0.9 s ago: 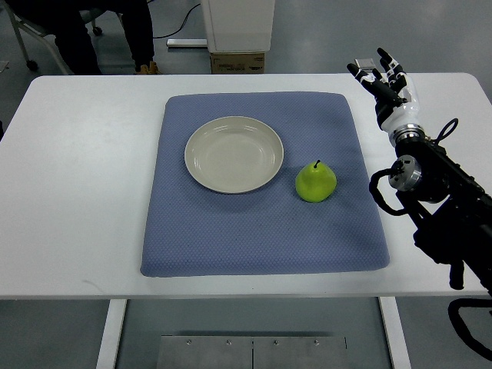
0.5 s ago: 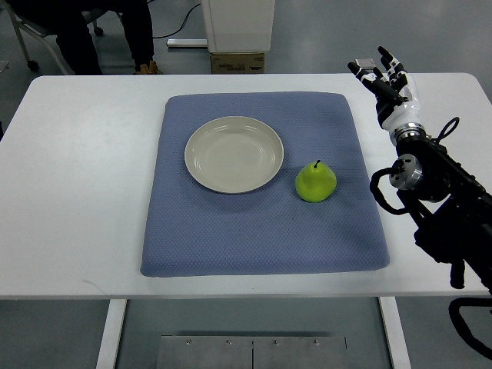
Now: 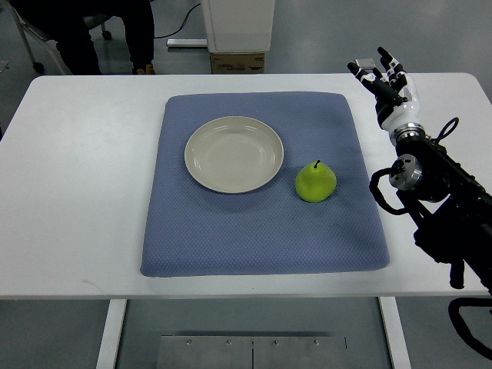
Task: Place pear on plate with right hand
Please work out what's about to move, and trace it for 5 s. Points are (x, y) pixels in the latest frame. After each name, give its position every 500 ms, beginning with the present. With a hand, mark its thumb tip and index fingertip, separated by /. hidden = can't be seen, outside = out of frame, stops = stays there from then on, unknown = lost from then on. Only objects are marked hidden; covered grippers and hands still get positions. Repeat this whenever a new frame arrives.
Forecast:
right robot hand: (350, 65)/(380, 48) (350, 65)/(380, 48) (345, 65)/(374, 47) (336, 72)/(361, 41) (321, 95)/(338, 46) (317, 122)/(328, 70) (316, 150)/(320, 97) (315, 177)/(313, 124) (313, 185)/(309, 136) (311, 190)/(307, 145) (309, 195)/(304, 154)

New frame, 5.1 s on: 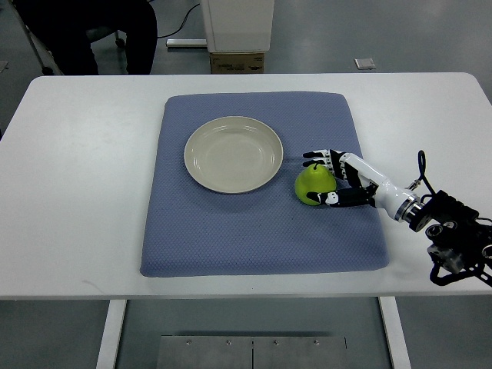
green pear: (315, 184) (305, 160) (284, 129) (254, 120) (242, 130) (243, 150) (245, 157) (245, 166) stops
right robot hand: (308, 195)/(304, 155) (297, 169)/(295, 131) (275, 137)/(276, 98) (244, 128)/(246, 89) (232, 138)/(233, 99) (233, 158)/(233, 120) (235, 165)/(235, 128) (236, 178)/(235, 128) (235, 175)/(234, 123) (271, 158)/(275, 107) (310, 118)/(328, 78)

